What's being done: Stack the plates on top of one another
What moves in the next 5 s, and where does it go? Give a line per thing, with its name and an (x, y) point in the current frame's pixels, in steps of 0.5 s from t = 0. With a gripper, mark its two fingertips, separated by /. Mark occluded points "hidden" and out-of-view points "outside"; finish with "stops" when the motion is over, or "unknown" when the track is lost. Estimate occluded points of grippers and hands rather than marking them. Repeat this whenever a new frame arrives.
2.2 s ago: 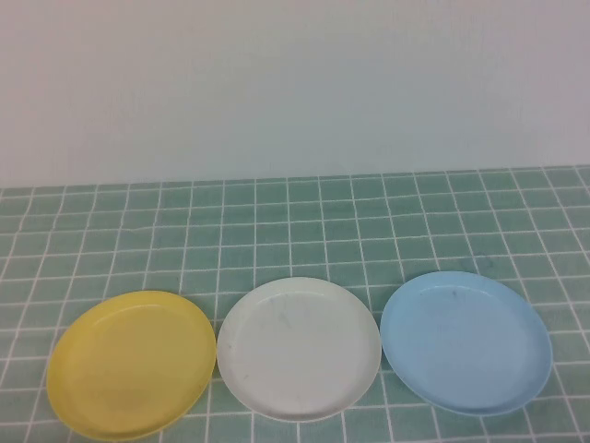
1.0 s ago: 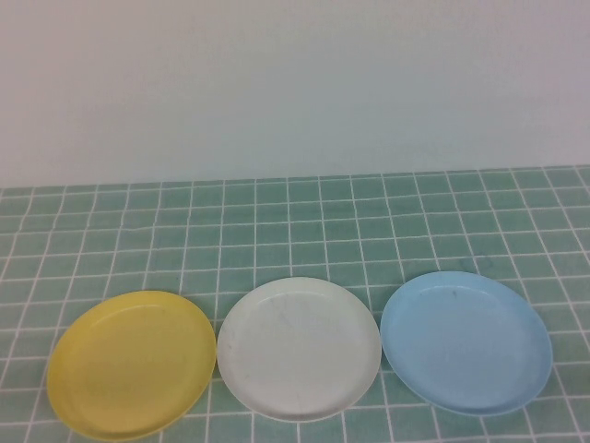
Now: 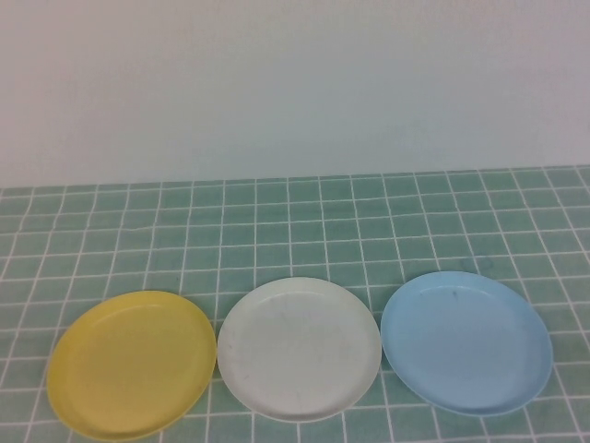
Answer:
yellow plate: (132, 365) (132, 365) (132, 365) (132, 365) (132, 365) (132, 365) (144, 330) (159, 288) (220, 291) (293, 324) (295, 341)
robot's left gripper: outside outside (18, 320)/(18, 320) (23, 346)/(43, 343) (26, 367)/(51, 361) (37, 384)/(61, 379) (51, 377)/(56, 376) (55, 305)/(56, 305) (167, 279)/(168, 279) (225, 309)/(225, 309) (223, 315)/(224, 315)

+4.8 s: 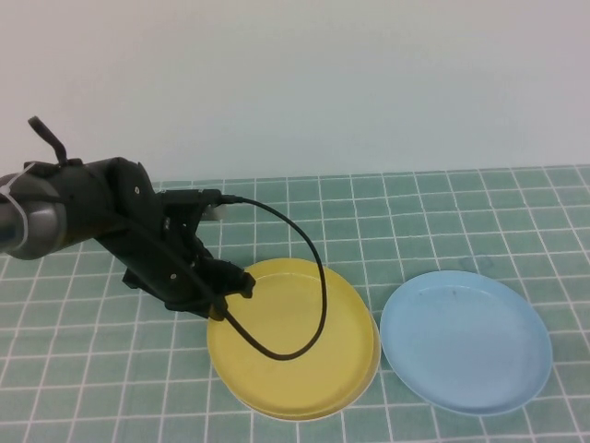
yellow plate: (291, 337) (300, 347) stops
light blue plate: (466, 342) (466, 342) (466, 342) (466, 342) (466, 342) (466, 342) (466, 342) (466, 342) (474, 346) (447, 260) (355, 275)
robot's left gripper: (223, 316)/(223, 317) (220, 314)/(233, 316) (218, 257)/(219, 257) (159, 155)/(160, 155) (104, 139)/(105, 139) (67, 163)/(67, 163) outside outside outside outside outside
robot's right gripper: outside outside outside outside (540, 320)/(562, 323) (533, 323)/(555, 325) (530, 336)/(552, 336) (530, 338)/(538, 337) (540, 328)/(541, 328) (555, 229)/(557, 229) (388, 240)/(389, 240)

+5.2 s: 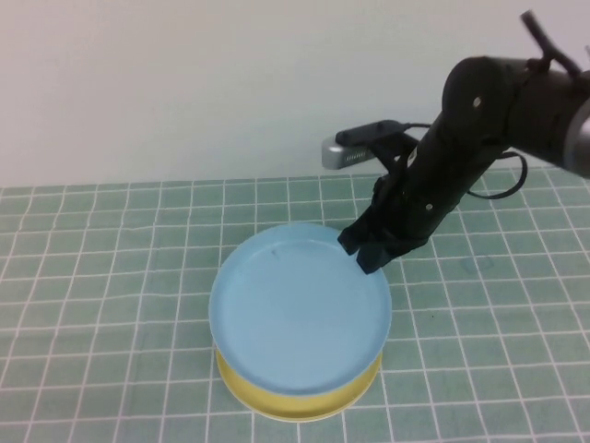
light blue plate: (301, 308) (304, 322) (296, 333) (293, 342) (296, 347) stops
robot's right gripper: (367, 261)/(368, 260) (367, 282)/(368, 281) (357, 284)/(358, 284) (354, 298)/(355, 298) (352, 302)/(364, 296) (379, 185)/(383, 183) (473, 40)/(474, 40) (566, 63)/(566, 63) outside outside outside

